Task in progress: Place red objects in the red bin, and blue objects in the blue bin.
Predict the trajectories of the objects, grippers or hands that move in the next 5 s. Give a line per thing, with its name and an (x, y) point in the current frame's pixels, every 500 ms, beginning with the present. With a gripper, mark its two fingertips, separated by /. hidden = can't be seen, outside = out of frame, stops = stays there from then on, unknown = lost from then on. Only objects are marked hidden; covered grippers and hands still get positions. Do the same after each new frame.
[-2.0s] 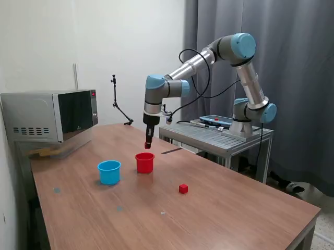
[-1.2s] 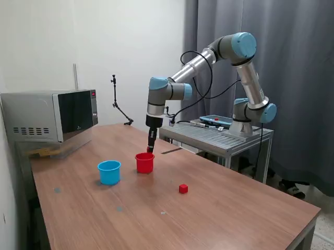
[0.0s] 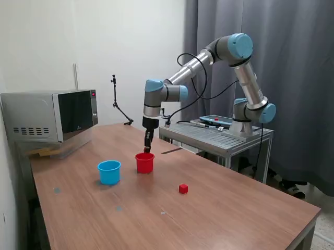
gripper: (148, 151)/(148, 151) (149, 148)/(147, 152) (153, 147)/(152, 156) (178, 158)/(186, 168) (189, 167)/(201, 179) (182, 169)/(193, 182) (182, 176)/(193, 189) (181, 176)/(191, 189) (181, 175)/(191, 188) (186, 176)/(196, 189) (186, 177)/(197, 191)

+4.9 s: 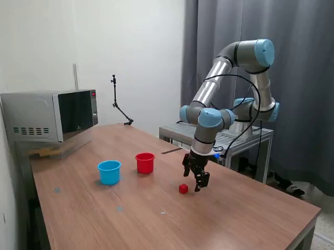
gripper: (187, 177)/(197, 191) (182, 176)/(193, 189) (185, 177)/(196, 191) (185, 180)/(196, 194) (183, 180)/(193, 194) (180, 179)/(190, 193) (181, 180)/(191, 193) (184, 185)/(198, 196) (181, 184)/(194, 195) (177, 183)/(191, 194) (178, 183)/(192, 194)

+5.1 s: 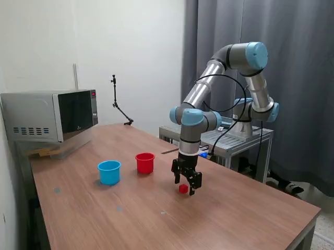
small red cube: (183, 189) (182, 187) (182, 186) (161, 159) (150, 149) (149, 148) (149, 147) stops
gripper: (178, 183)/(192, 194) (183, 191)/(183, 191) (182, 188)/(182, 188) (161, 162)/(161, 162) (149, 151)/(149, 151) (148, 148)/(148, 148) stops

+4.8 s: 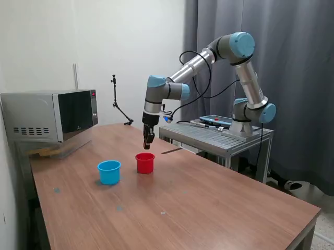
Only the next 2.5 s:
gripper: (146, 148)/(146, 148) (145, 142)/(149, 150) (148, 132)/(152, 140) (169, 106)/(181, 111) (189, 89)/(203, 89) (197, 89)/(212, 89)

